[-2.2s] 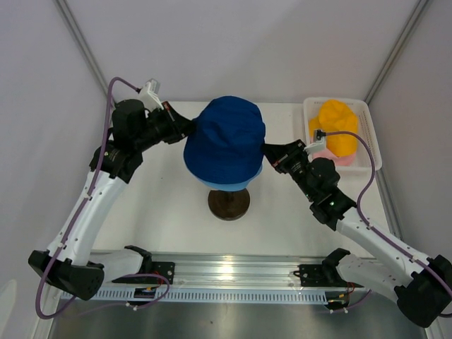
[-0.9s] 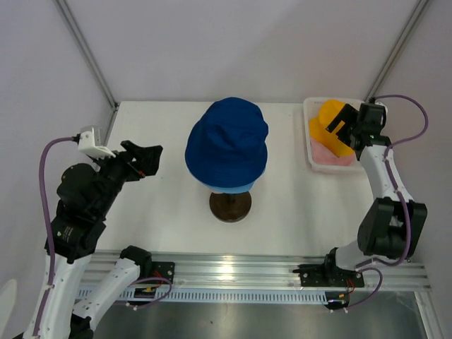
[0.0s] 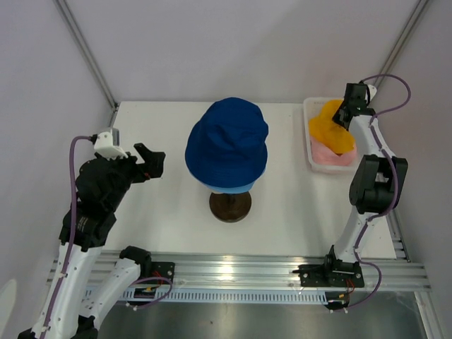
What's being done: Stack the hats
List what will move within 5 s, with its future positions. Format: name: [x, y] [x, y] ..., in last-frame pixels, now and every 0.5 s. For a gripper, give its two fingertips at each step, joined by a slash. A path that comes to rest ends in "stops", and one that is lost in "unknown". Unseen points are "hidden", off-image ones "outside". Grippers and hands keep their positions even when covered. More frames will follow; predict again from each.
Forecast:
yellow bucket hat: [333, 127] [317, 71] [270, 71] [246, 114] [237, 126] [232, 134] [234, 133] [232, 134] [228, 135] stops
robot's left gripper: [137, 156]/[162, 152] [141, 157]/[165, 153] [143, 159]/[166, 155] [139, 157]/[162, 152] [157, 141]/[167, 136] [179, 149]/[178, 139] [198, 144]/[198, 139] [198, 140]/[198, 140] [187, 147]/[187, 147] stops
robot's right gripper: [341, 121]/[341, 121] [361, 41]/[361, 41] [286, 49]/[286, 49] [270, 85]/[270, 85] [257, 113]/[257, 113] [263, 118]/[264, 118] [268, 119]/[270, 119] [288, 118]/[304, 122] [283, 129]/[292, 136] [271, 124]/[276, 130] [263, 127]/[267, 133]

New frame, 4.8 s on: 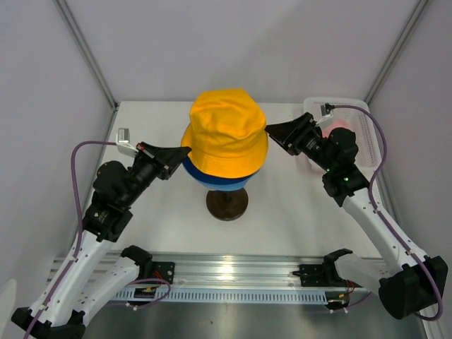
yellow bucket hat: [227, 135] [226, 134] [225, 134] [220, 135] [223, 129] [226, 126] [226, 126] [225, 129] [219, 127] [227, 127] [227, 127]
dark blue bucket hat: [224, 143] [223, 142] [223, 142] [218, 141] [221, 135] [223, 132] [223, 132] [223, 133] [219, 132] [225, 133] [225, 133]
light blue bucket hat: [224, 149] [223, 148] [223, 148] [219, 147] [220, 142] [222, 138] [222, 138] [222, 140] [219, 138] [225, 139] [225, 139]
hat stand with round brown base: [226, 167] [225, 167] [225, 167] [224, 166] [223, 162] [225, 159] stops
robot's left gripper: [189, 148]/[189, 148] [190, 146]/[190, 146] [189, 146]/[189, 146] [181, 144]/[181, 144] [184, 133]/[184, 133] [190, 125]/[190, 125] [190, 125]/[190, 125] [186, 127]/[186, 127] [182, 131]/[182, 131] [175, 148]/[178, 147] [162, 157]/[168, 155]
robot's right gripper: [265, 127]/[270, 133] [262, 127]/[263, 134] [263, 134]/[263, 134] [266, 148]/[266, 148] [276, 142]/[276, 148] [268, 128]/[268, 134] [264, 130]/[264, 130] [266, 135]/[266, 135] [260, 144]/[260, 144] [262, 161]/[262, 162] [267, 154]/[266, 161]

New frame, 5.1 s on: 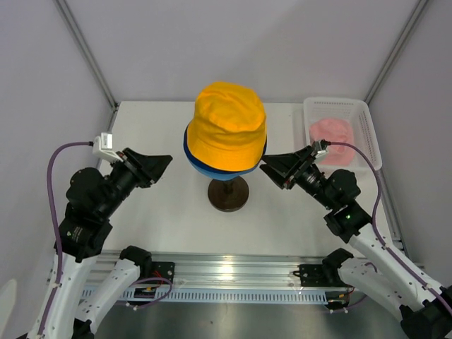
pink bucket hat: [333, 142] [333, 142] [333, 142] [333, 142] [333, 142] [333, 142] [333, 142] [333, 142] [334, 136] [320, 95] [285, 52]
robot's left gripper: [164, 157]/[170, 155] [168, 156]/[174, 154] [167, 156]/[173, 154] [168, 154]/[174, 152] [167, 151]/[173, 149] [154, 149]/[168, 143] [151, 152]/[166, 145] [152, 151]/[167, 145] [152, 151]/[167, 145] [149, 153]/[164, 149] [153, 158]/[167, 155]
robot's right gripper: [263, 156]/[261, 164] [242, 163]/[241, 169] [245, 161]/[245, 161] [247, 167]/[247, 167] [247, 170]/[251, 178] [308, 135]/[326, 149] [337, 141]/[350, 154] [341, 143]/[350, 150] [344, 140]/[344, 140] [362, 70]/[362, 70] [295, 40]/[295, 40]

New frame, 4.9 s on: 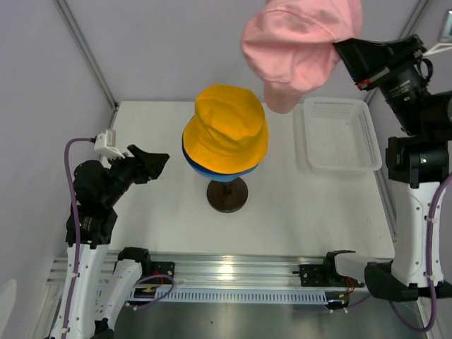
pink bucket hat: [299, 44] [246, 77] [228, 97] [235, 101] [235, 100] [237, 104] [241, 97] [250, 98] [228, 98] [230, 98] [224, 114]
robot's left gripper: [153, 157]/[167, 154] [152, 158]/[166, 155] [146, 143]/[159, 140] [164, 127]/[167, 125] [196, 143]/[194, 142] [222, 133]/[221, 128] [210, 112]/[210, 112] [215, 110]/[215, 110] [192, 98]/[192, 98] [195, 85]/[195, 85] [189, 119]/[189, 119]
robot's right gripper: [335, 36]/[335, 36] [236, 72]/[236, 72] [260, 80]/[260, 80] [270, 92]/[270, 92] [270, 97]/[270, 97] [273, 99]/[273, 99] [280, 96]/[280, 96] [298, 97]/[298, 97] [272, 106]/[272, 106] [267, 110]/[267, 110] [295, 106]/[307, 110]

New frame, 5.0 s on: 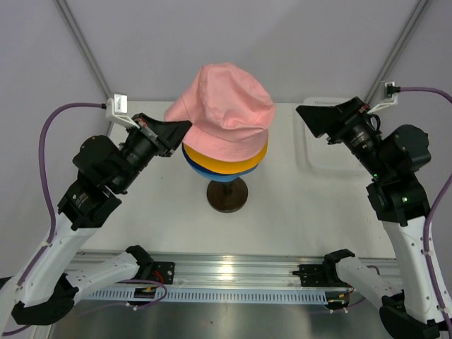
yellow bucket hat: [226, 130] [226, 130] [226, 130] [227, 127] [229, 123] [231, 117] stops
pink bucket hat: [224, 114] [225, 116] [226, 117] [226, 116] [228, 114] [233, 109] stops
dark blue bucket hat: [225, 134] [225, 134] [225, 134] [225, 131] [226, 128] [229, 123] stops
light blue bucket hat: [225, 141] [225, 141] [225, 140] [225, 138] [227, 135] [231, 128] stops
hat stand with round brown base: [226, 159] [226, 159] [226, 159] [227, 157] [229, 155] [232, 150] stops
robot's left gripper: [189, 121]/[189, 121] [195, 130]/[195, 130] [196, 131]/[196, 131] [190, 136]/[194, 134] [136, 118]/[149, 110] [169, 120]/[179, 112] [187, 115]/[193, 110] [190, 117]/[195, 110] [192, 117]/[198, 110] [195, 116]/[200, 108] [198, 110]/[198, 110]
robot's right gripper: [298, 106]/[310, 110] [282, 116]/[288, 126] [270, 115]/[272, 123] [272, 118]/[272, 118] [267, 89]/[267, 89] [255, 93]/[255, 93] [254, 98]/[254, 98] stops

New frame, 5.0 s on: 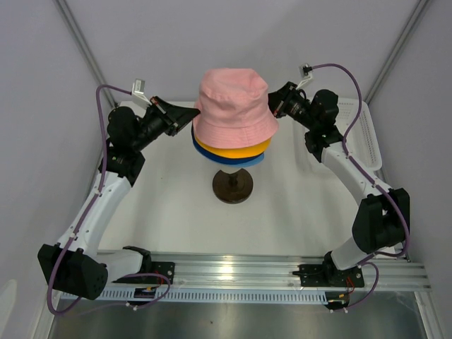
yellow bucket hat: [232, 118] [234, 119] [232, 122] [230, 123] [231, 124] [229, 124] [224, 123] [219, 120] stops
pink bucket hat: [234, 109] [236, 111] [234, 113] [233, 115] [234, 119] [230, 119] [225, 119] [220, 116] stops
robot's left gripper: [199, 110]/[199, 110] [200, 112]/[200, 112] [196, 120]/[196, 120] [196, 122]/[196, 122] [197, 127]/[197, 127] [195, 130]/[195, 130] [195, 140]/[195, 140] [198, 158]/[199, 158] [151, 142]/[162, 137] [169, 156]/[181, 149] [154, 178]/[176, 176]
robot's right gripper: [254, 99]/[254, 99] [286, 97]/[290, 105] [292, 111]/[290, 123] [278, 118]/[277, 129] [275, 128]/[275, 128] [269, 136]/[269, 136] [262, 124]/[262, 124] [252, 115]/[252, 116] [262, 117]/[274, 124] [299, 119]/[316, 129] [309, 153]/[329, 161]

